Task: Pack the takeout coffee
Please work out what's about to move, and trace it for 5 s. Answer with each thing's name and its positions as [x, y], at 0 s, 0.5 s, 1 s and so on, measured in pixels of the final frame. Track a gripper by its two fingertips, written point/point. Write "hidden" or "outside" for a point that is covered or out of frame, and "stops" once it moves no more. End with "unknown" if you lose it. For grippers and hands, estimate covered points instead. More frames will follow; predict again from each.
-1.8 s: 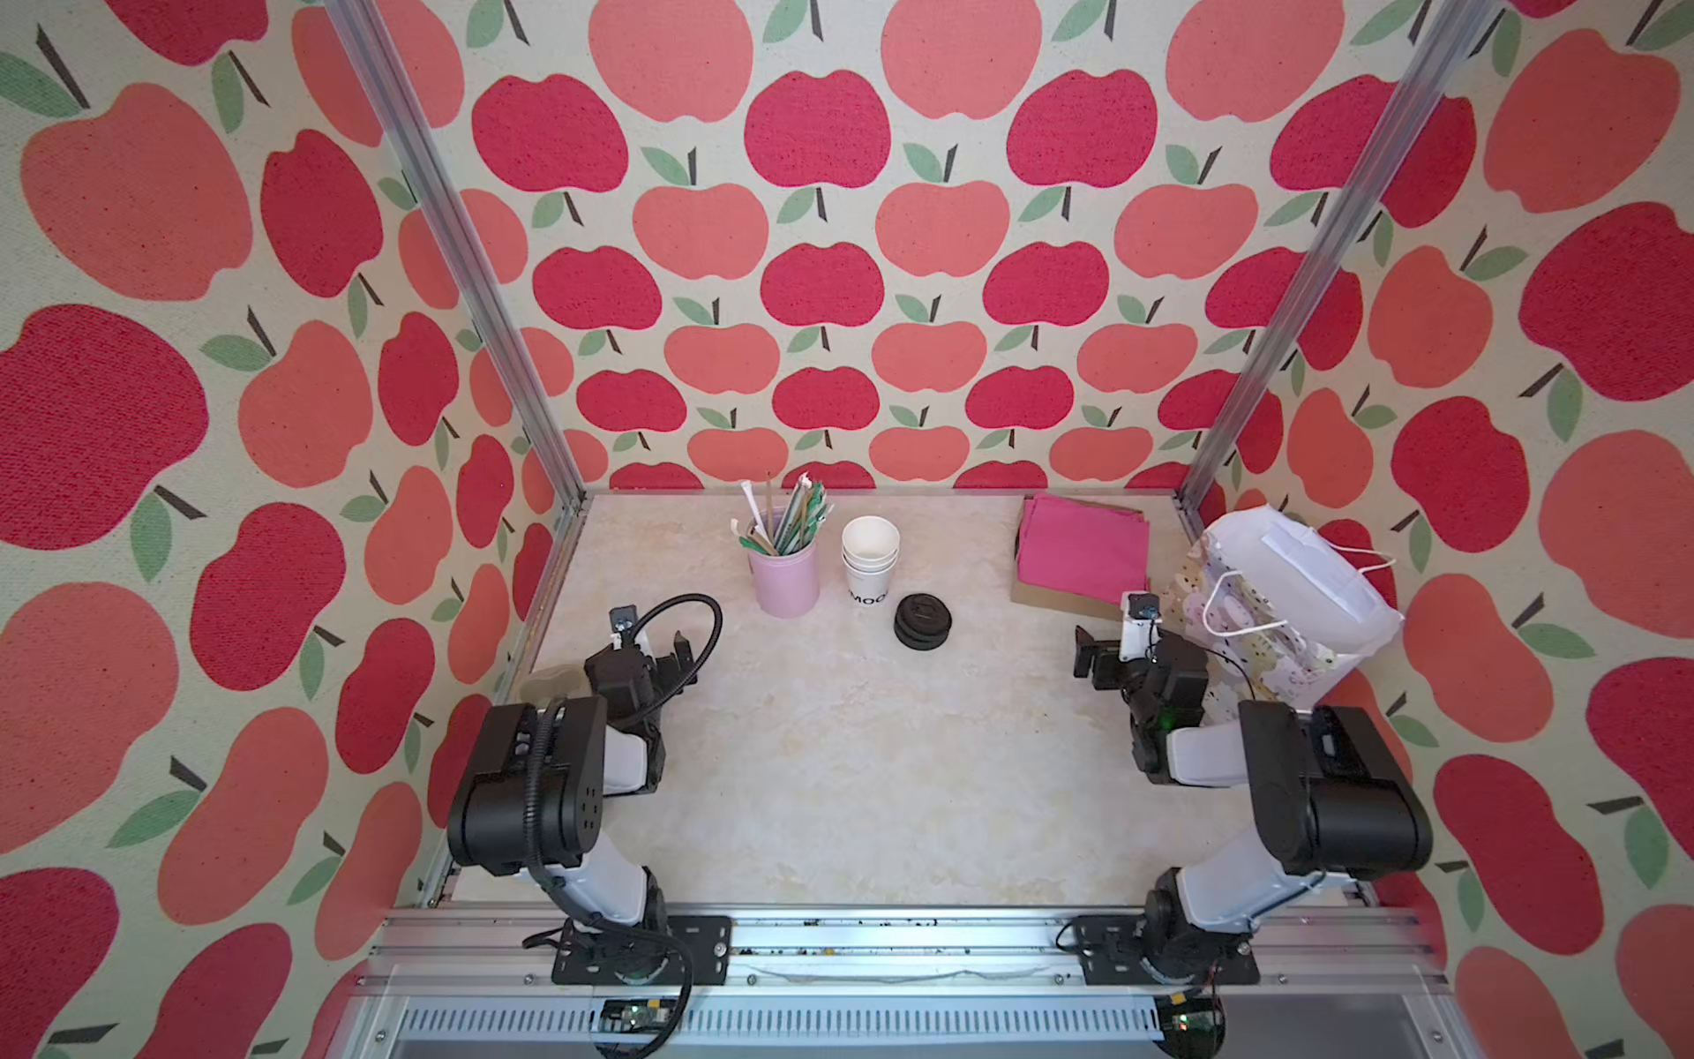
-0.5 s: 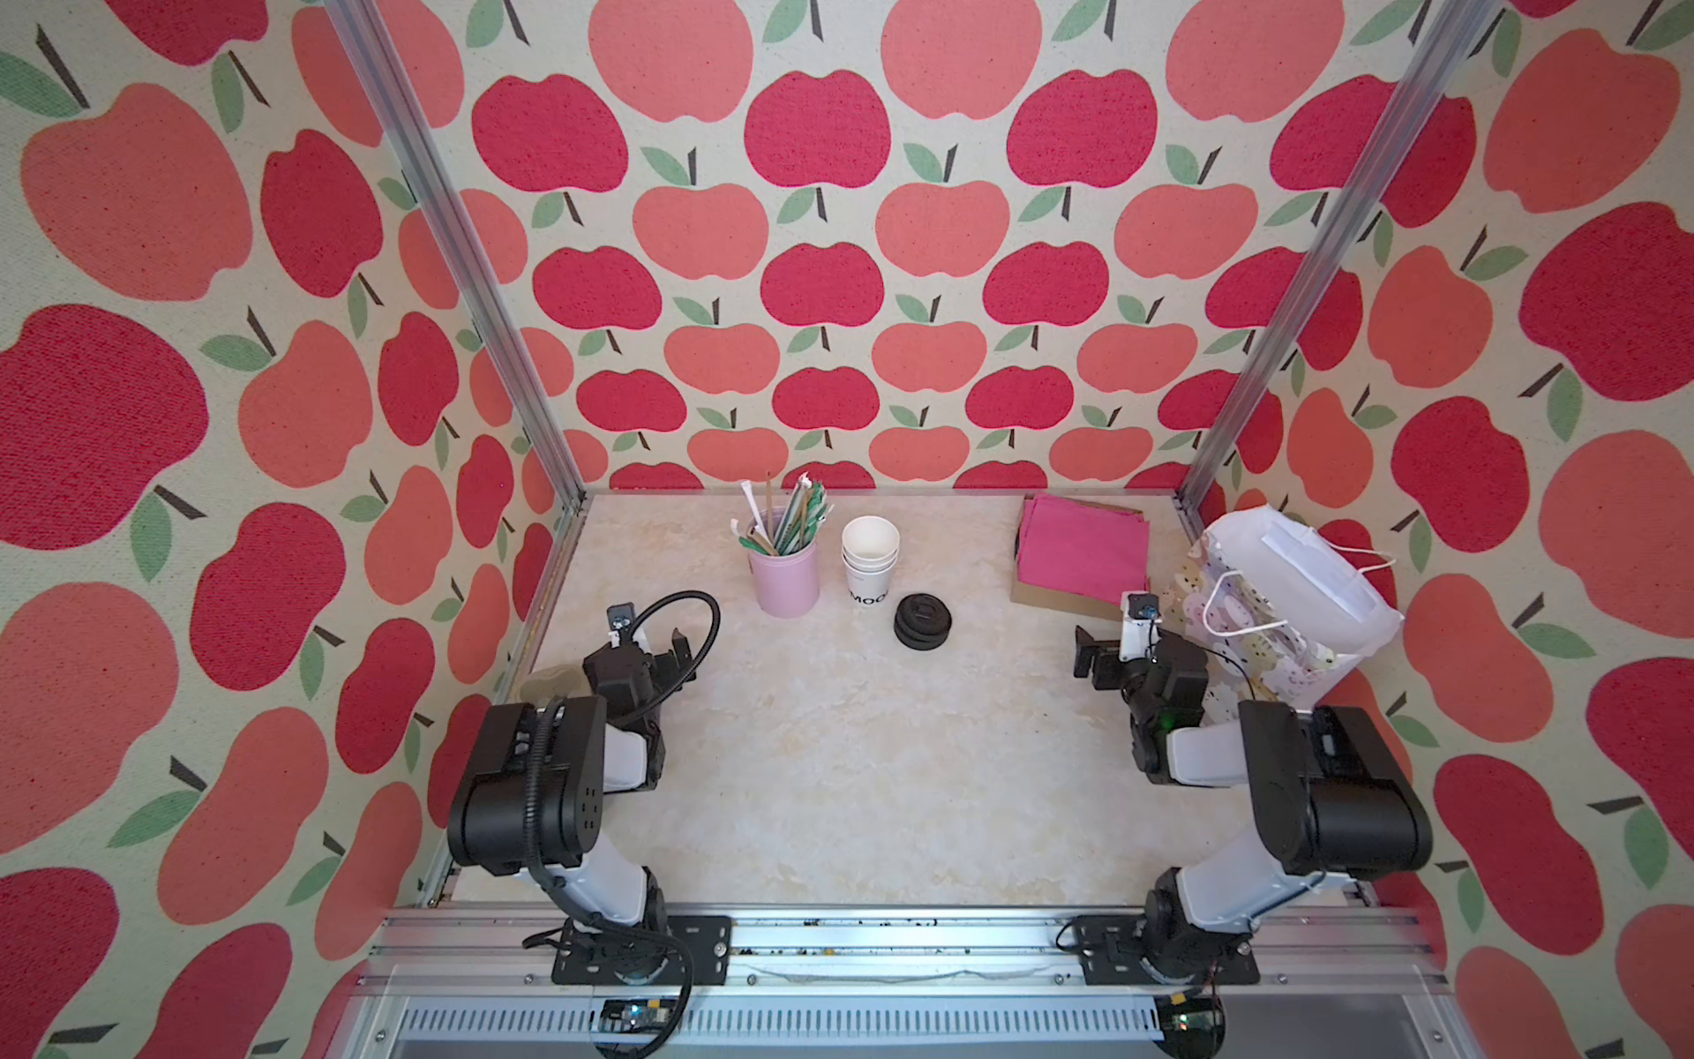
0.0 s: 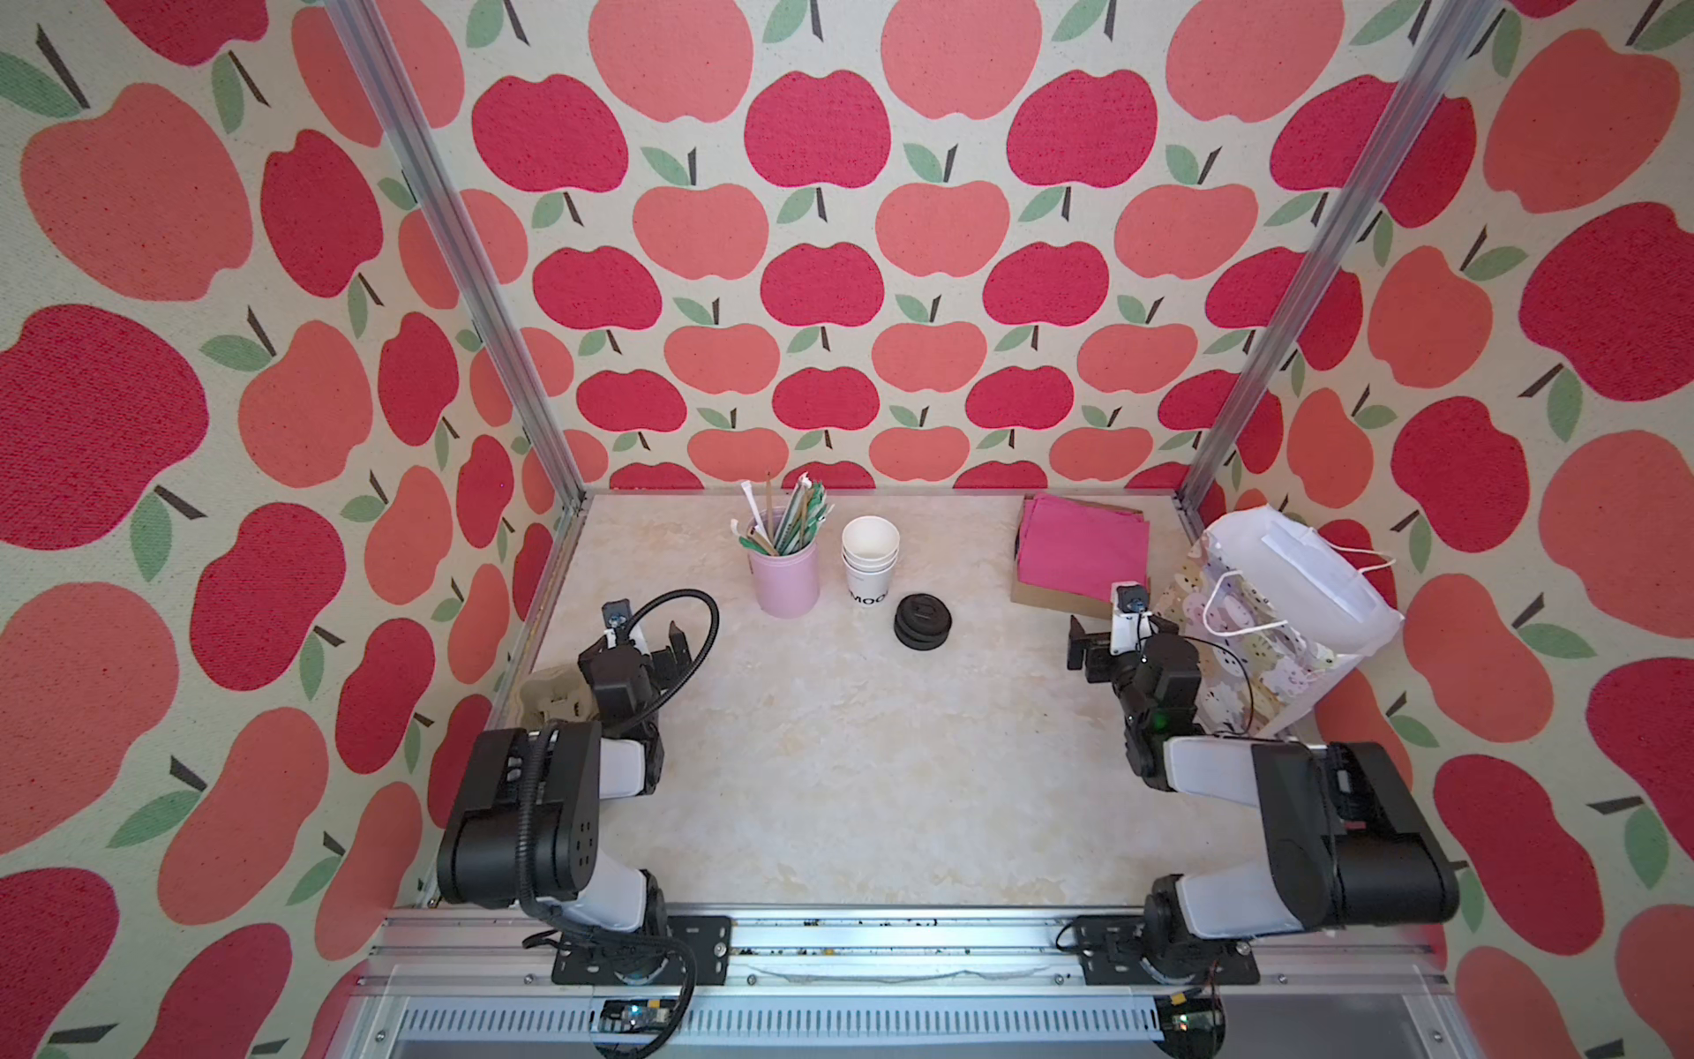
white paper cup: [871, 551] [871, 551] [871, 551] [871, 551] [871, 551] [872, 549] [871, 545] [865, 557] [858, 586] [853, 609] [851, 613]
stack of white paper cups: [868, 564] [868, 564] [868, 564] [868, 564] [870, 562] [872, 560] [871, 556] [865, 568] [858, 599] [853, 622] [851, 626]
robot's left gripper: [607, 639]/[672, 625] [621, 611]/[692, 600] [687, 634]/[754, 630] [721, 657]/[780, 649] [731, 660]/[786, 651] [731, 662]/[786, 651] [737, 659]/[791, 648] [754, 645]/[803, 632] [773, 637]/[814, 616] [780, 646]/[819, 620] [792, 648]/[831, 621]
robot's right gripper: [1074, 618]/[1140, 613] [1027, 547]/[1096, 528] [892, 566]/[930, 524] [859, 547]/[880, 513] [856, 561]/[868, 539] [858, 555]/[861, 550] [856, 554]/[857, 552] [858, 550]/[859, 548] [849, 601]/[849, 599] [845, 618]/[845, 616] [843, 621]/[844, 619]

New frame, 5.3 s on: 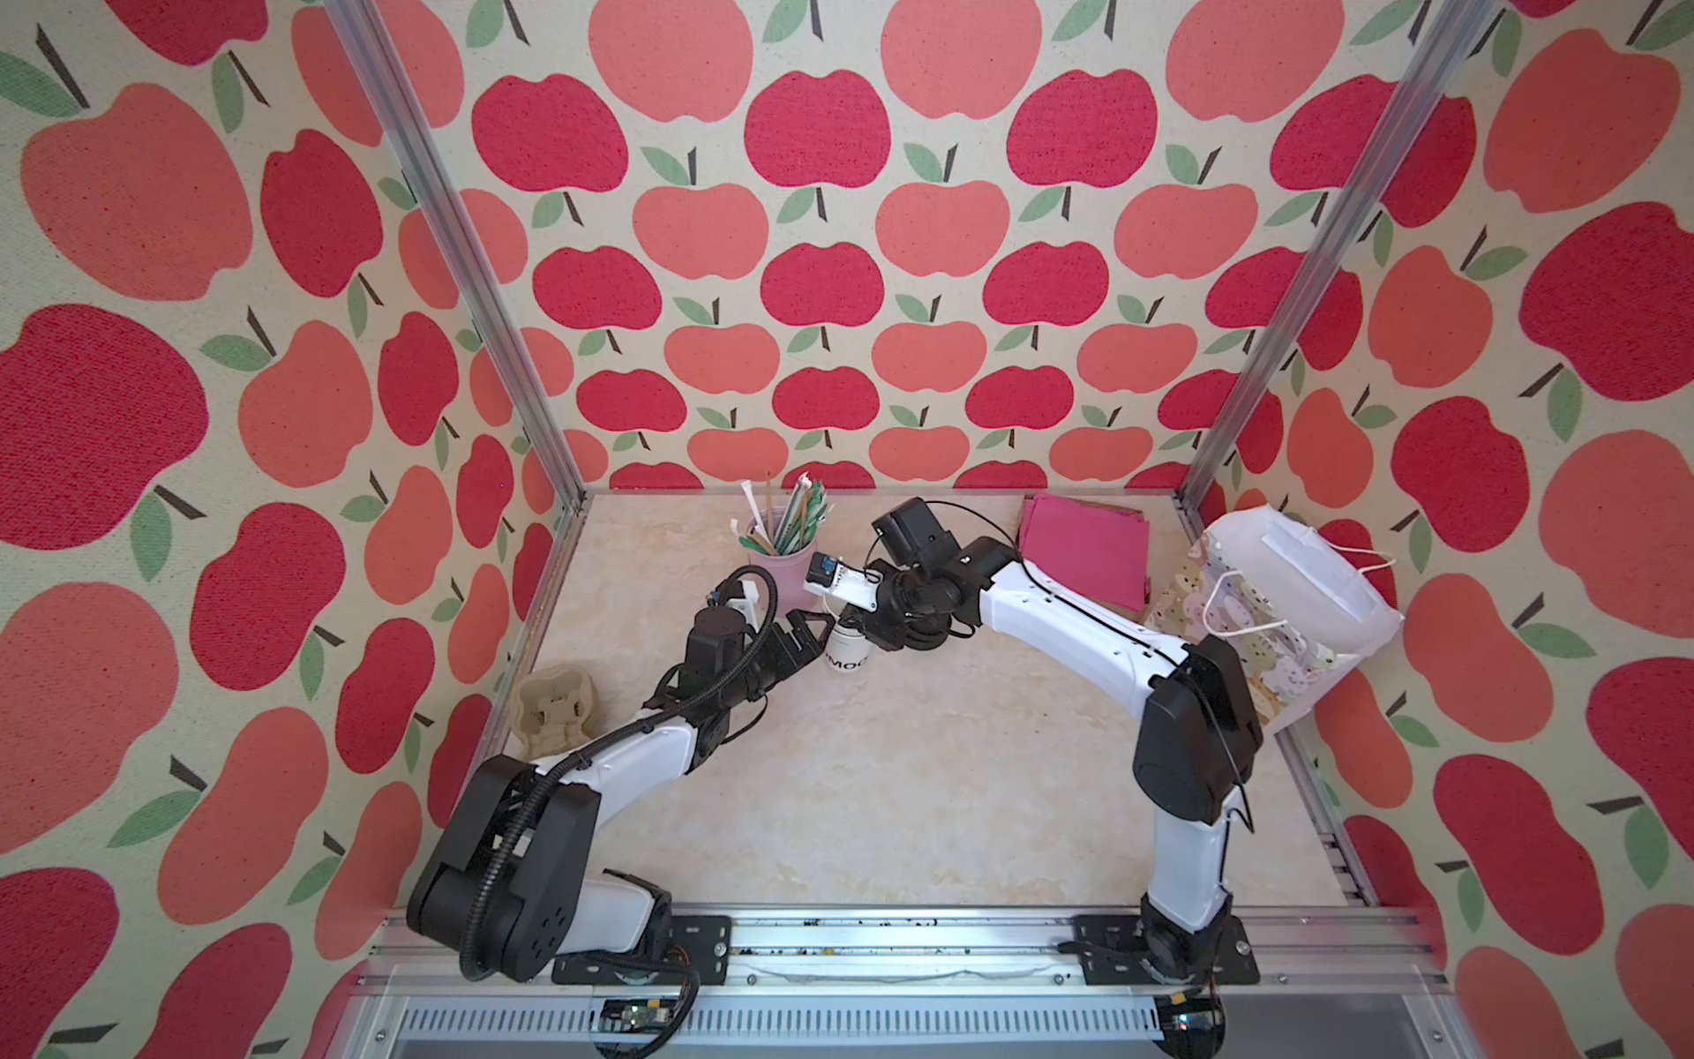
white paper cup: [850, 614] [853, 613] [853, 610] [863, 613] [881, 620] [885, 654] [868, 725] [869, 740] [871, 754] stops
robot's left gripper: [794, 647]/[832, 620] [795, 651]/[837, 622] [796, 659]/[843, 632] [796, 641]/[845, 618] [768, 609]/[823, 597] [758, 616]/[811, 608] [761, 623]/[814, 616] [761, 628]/[813, 621] [761, 628]/[813, 621] [746, 623]/[801, 617] [727, 630]/[785, 622]
robot's right gripper: [841, 624]/[841, 622] [844, 623]/[844, 622] [842, 619]/[842, 617] [843, 597]/[844, 595] [881, 582]/[882, 579] [880, 703]/[881, 700] [864, 753]/[865, 750] [862, 771]/[863, 768] [867, 795]/[869, 766] [845, 712]/[867, 644] [851, 650]/[893, 598]

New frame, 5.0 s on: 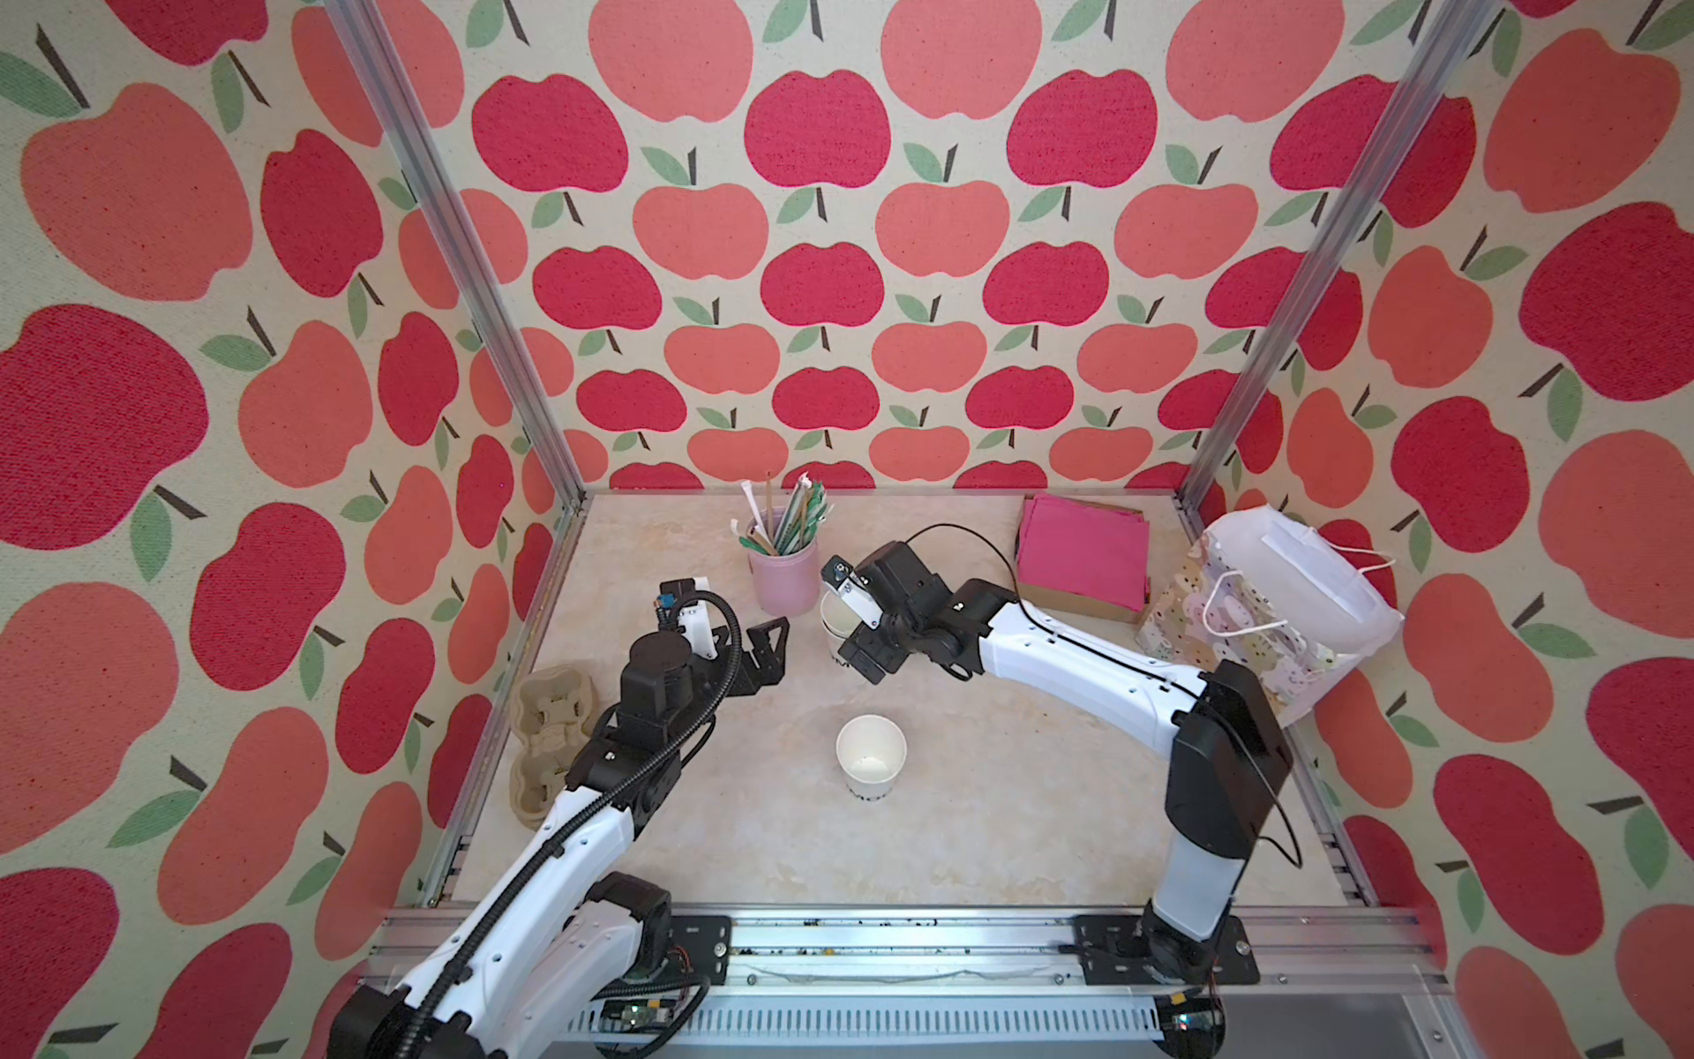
stack of white paper cups: [850, 625] [850, 615] [850, 603] [857, 580] [862, 564] stops
robot's right gripper: [851, 650]/[893, 598] [851, 629]/[897, 585] [850, 615]/[897, 574] [847, 597]/[894, 560] [848, 570]/[895, 536] [853, 556]/[902, 518] [906, 559]/[961, 535] [927, 560]/[979, 556] [915, 587]/[963, 587] [900, 606]/[946, 605] [901, 609]/[948, 605]

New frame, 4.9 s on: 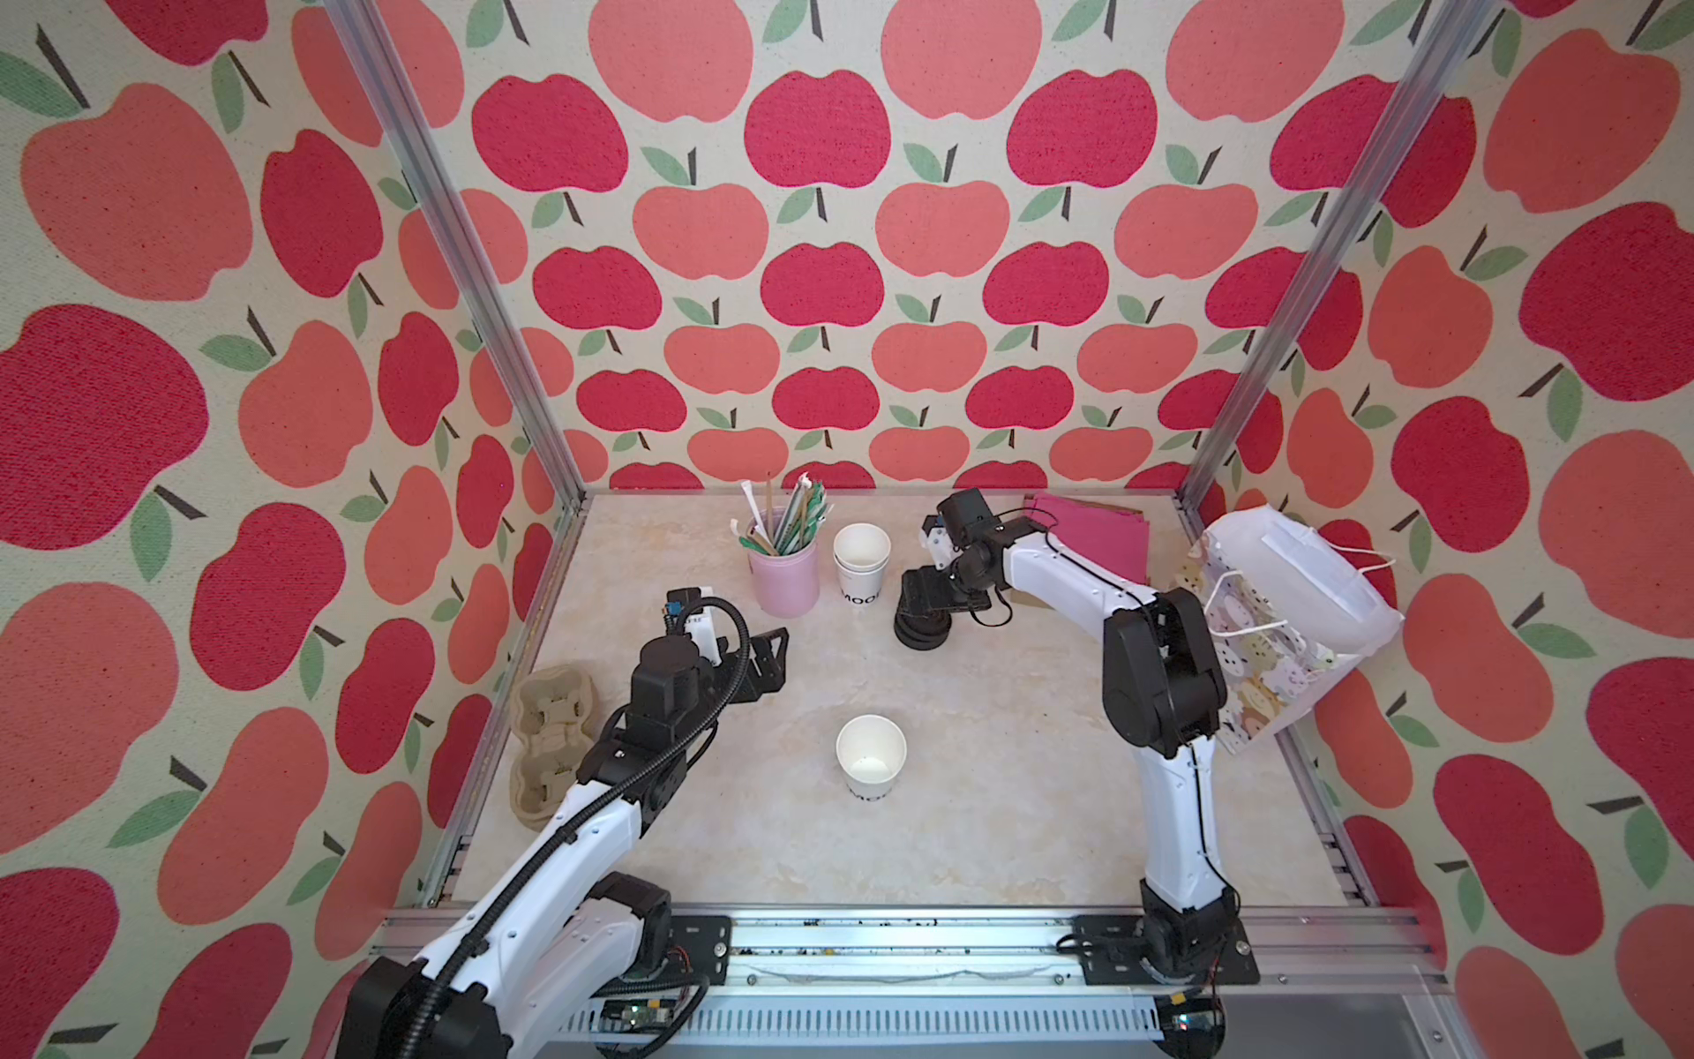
black cup lid: [924, 617] [924, 617] [921, 617] [921, 612] [929, 577] [906, 640] [883, 702] [872, 732] [871, 744] stops
robot's left gripper: [727, 641]/[785, 633] [726, 643]/[784, 635] [726, 646]/[784, 638] [725, 646]/[783, 638] [724, 644]/[782, 636] [751, 653]/[804, 651] [784, 690]/[830, 687] [809, 722]/[839, 716] [817, 737]/[843, 731] stops
robot's right gripper: [900, 608]/[947, 605] [903, 613]/[947, 609] [904, 616]/[943, 611] [905, 614]/[942, 608] [911, 585]/[949, 576] [884, 634]/[917, 607] [872, 724]/[895, 685] [865, 753]/[885, 710] [865, 764]/[886, 721] stops

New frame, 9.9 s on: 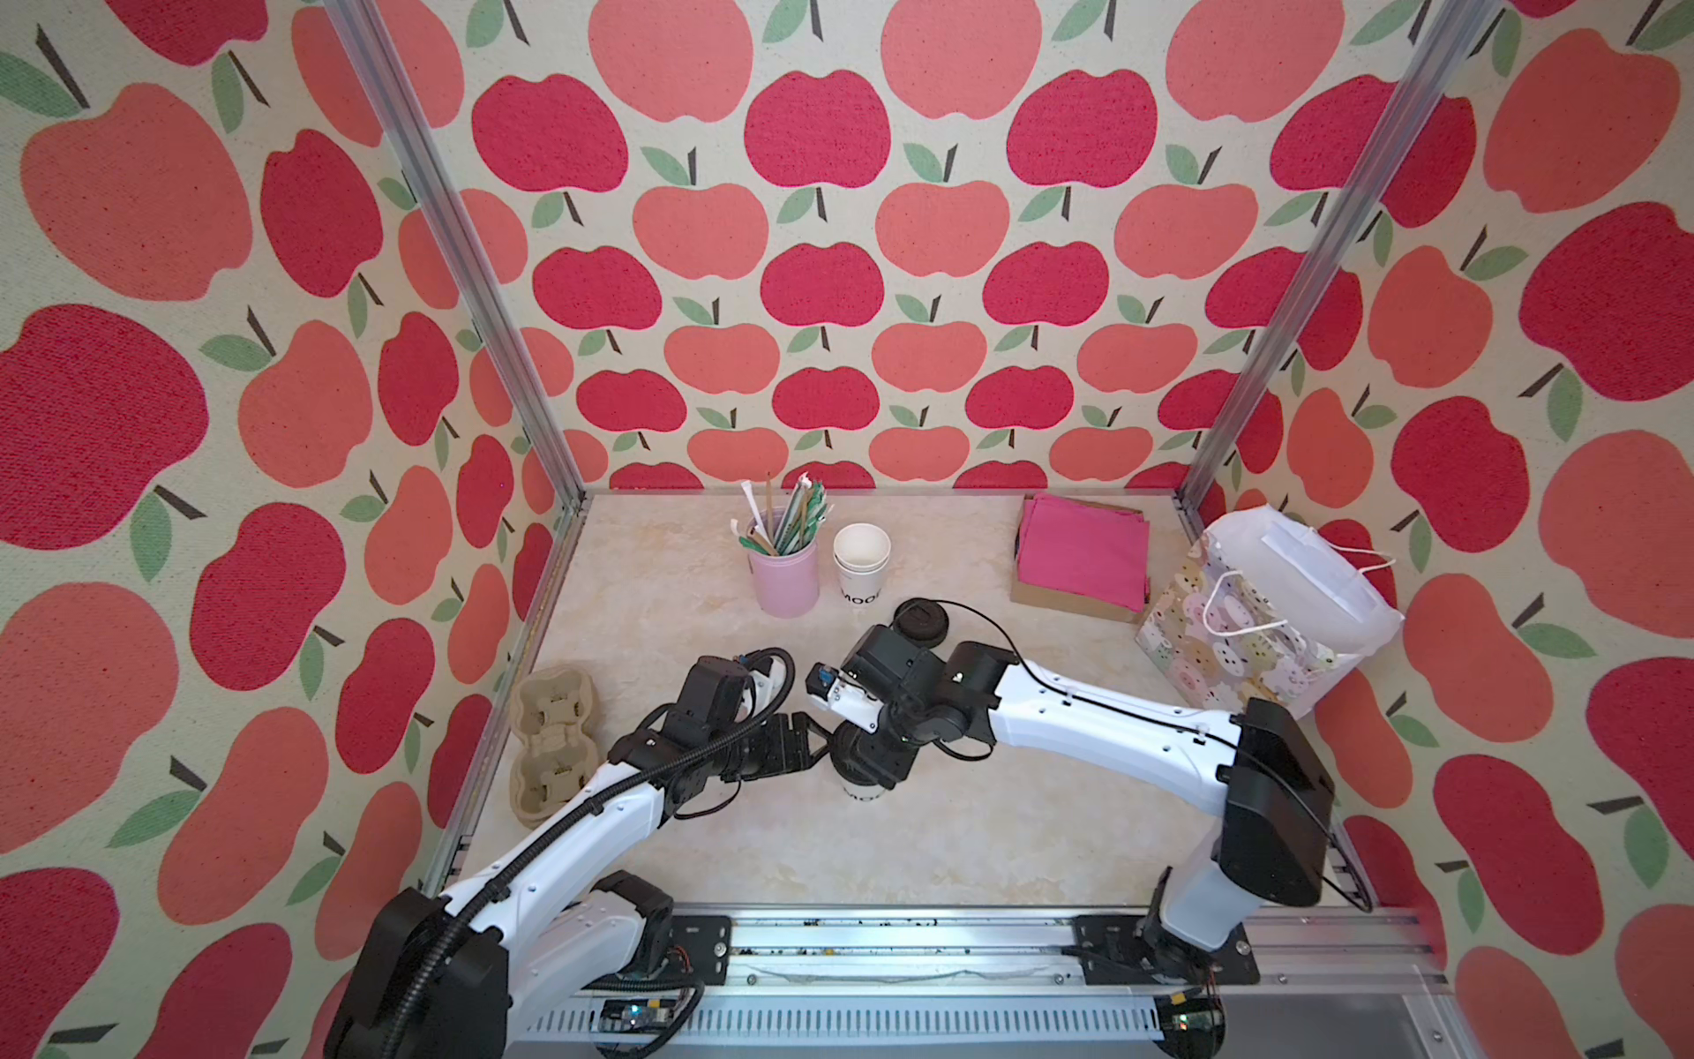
white paper cup: [863, 757] [859, 757] [858, 757] [872, 730] [923, 683] [972, 632] [989, 619] stops
black cup lid: [863, 755] [859, 751] [858, 749] [872, 722] [923, 673] [975, 622] [994, 606] stops
robot's right gripper: [856, 776]/[877, 732] [850, 774]/[872, 731] [850, 771]/[873, 729] [863, 741]/[889, 702] [915, 683]/[947, 655] [961, 626]/[997, 608] [982, 612]/[1019, 597] stops

